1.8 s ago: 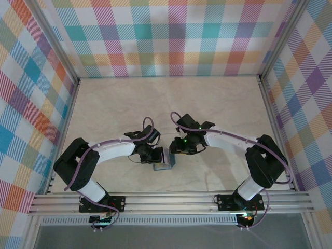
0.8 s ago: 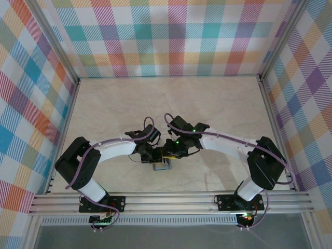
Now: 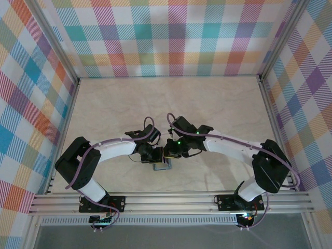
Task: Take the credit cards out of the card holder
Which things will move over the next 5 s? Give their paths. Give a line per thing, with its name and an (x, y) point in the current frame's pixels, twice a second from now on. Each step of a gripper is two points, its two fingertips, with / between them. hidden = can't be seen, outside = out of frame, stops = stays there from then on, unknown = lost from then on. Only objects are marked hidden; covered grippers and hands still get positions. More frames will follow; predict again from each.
teal card holder: (162, 159) (164, 159) (168, 159) (168, 160) (169, 160) (170, 160) (169, 160) (169, 159) (167, 159) stops
white credit card: (166, 157) (168, 157) (168, 158) (168, 158) (169, 158) (169, 158) (169, 157) (169, 156) (171, 151) (172, 146) (166, 131)
robot's left gripper: (160, 161)/(160, 161) (160, 161)/(160, 161) (161, 161)/(161, 161) (162, 161)/(162, 161) (162, 161)/(162, 161) (162, 161)/(164, 161) (158, 161)/(166, 161) (162, 162)/(163, 162) (161, 161)/(162, 161) (153, 156)/(155, 156) (142, 158)/(144, 158)
robot's right gripper: (164, 156)/(166, 156) (168, 159)/(173, 160) (166, 159)/(175, 161) (165, 160)/(174, 161) (166, 161)/(175, 162) (166, 162)/(176, 163) (168, 162)/(178, 162) (169, 162)/(174, 162) (172, 160)/(174, 160) (176, 156)/(177, 156) (172, 136)/(172, 136)

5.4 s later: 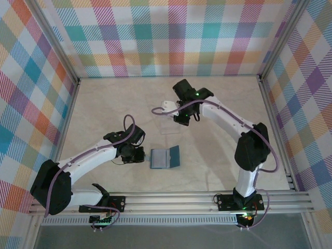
white credit card: (168, 121) (168, 122) (168, 124) (169, 127) (169, 128) (169, 128) (169, 128) (169, 128) (169, 128) hidden (169, 128)
robot's left gripper: (138, 159)/(141, 159) (138, 160)/(140, 159) (138, 160)/(140, 160) (138, 161)/(140, 160) (138, 160)/(141, 160) (138, 161)/(141, 160) (140, 161)/(143, 160) (148, 158)/(150, 158) (148, 157)/(149, 156) (146, 158)/(146, 158) (145, 159)/(145, 158)
robot's right gripper: (176, 119)/(176, 119) (178, 122)/(178, 122) (178, 125)/(178, 125) (178, 128)/(177, 124) (174, 119)/(174, 114) (169, 125)/(168, 118) (169, 126)/(169, 118) (165, 127)/(170, 125) (160, 150)/(165, 151) (154, 156)/(157, 157) (153, 159)/(157, 160)

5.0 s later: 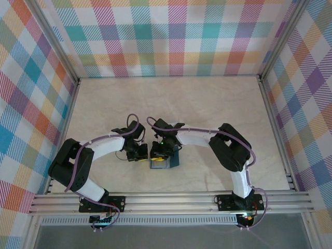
robot's left gripper: (145, 159)/(145, 158) (145, 159)/(146, 158) (145, 159)/(146, 158) (145, 159)/(146, 159) (150, 157)/(152, 157) (150, 157)/(151, 156) (150, 158)/(152, 157) (148, 158)/(150, 158) (148, 156)/(149, 156) (148, 154)/(149, 154) (151, 156)/(152, 156)
robot's right gripper: (153, 159)/(156, 160) (158, 158)/(165, 159) (167, 158)/(178, 158) (173, 161)/(183, 160) (175, 163)/(183, 161) (173, 166)/(181, 165) (173, 165)/(182, 163) (174, 163)/(184, 162) (177, 164)/(187, 162) (178, 160)/(187, 159) (163, 154)/(166, 154)

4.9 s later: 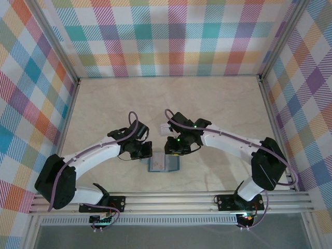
robot's left gripper: (150, 155)/(151, 155) (154, 159)/(154, 159) (154, 160)/(154, 160) (154, 160)/(154, 160) (154, 159)/(154, 159) (154, 160)/(154, 160) (153, 161)/(153, 161) (153, 158)/(153, 158) (155, 161)/(155, 161) stops
robot's right gripper: (167, 154)/(171, 154) (161, 160)/(164, 160) (160, 161)/(164, 162) (162, 160)/(166, 161) (162, 159)/(165, 160) (161, 160)/(164, 161) (162, 160)/(167, 161) (164, 159)/(169, 160) (164, 160)/(169, 161) (162, 160)/(165, 161) (166, 159)/(167, 159)

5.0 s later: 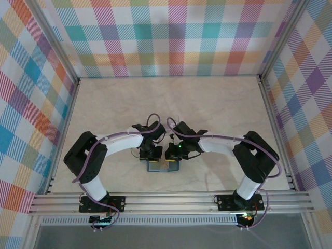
pink patterned credit card: (164, 160) (172, 155) (164, 130) (168, 125) (169, 126) (168, 130) stops
robot's left gripper: (155, 161)/(155, 161) (151, 154)/(152, 154) (140, 155)/(143, 155) (142, 156)/(144, 156) (143, 157)/(145, 157) (143, 157)/(146, 157) (143, 158)/(146, 157) (144, 156)/(146, 156) (144, 159)/(145, 159) stops
robot's right gripper: (166, 159)/(167, 160) (172, 152)/(173, 152) (170, 135)/(171, 134) (170, 123)/(170, 123) (171, 125)/(171, 125) (169, 128)/(169, 128) (168, 127)/(168, 121) (167, 124)/(170, 119) (165, 141)/(168, 141) (157, 156)/(160, 156) (151, 160)/(153, 161)

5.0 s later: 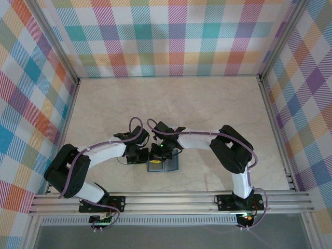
robot's left gripper: (143, 161)/(144, 161) (143, 161)/(144, 161) (143, 161)/(144, 161) (144, 162)/(145, 161) (150, 157)/(150, 157) (154, 157)/(154, 157) (152, 161)/(152, 161) (152, 161)/(152, 161) (154, 158)/(154, 158) stops
robot's right gripper: (151, 160)/(153, 161) (155, 160)/(162, 161) (163, 159)/(173, 159) (170, 161)/(179, 160) (172, 160)/(181, 159) (161, 157)/(163, 157) (157, 161)/(162, 162) (159, 160)/(165, 161) (163, 160)/(167, 161) stops

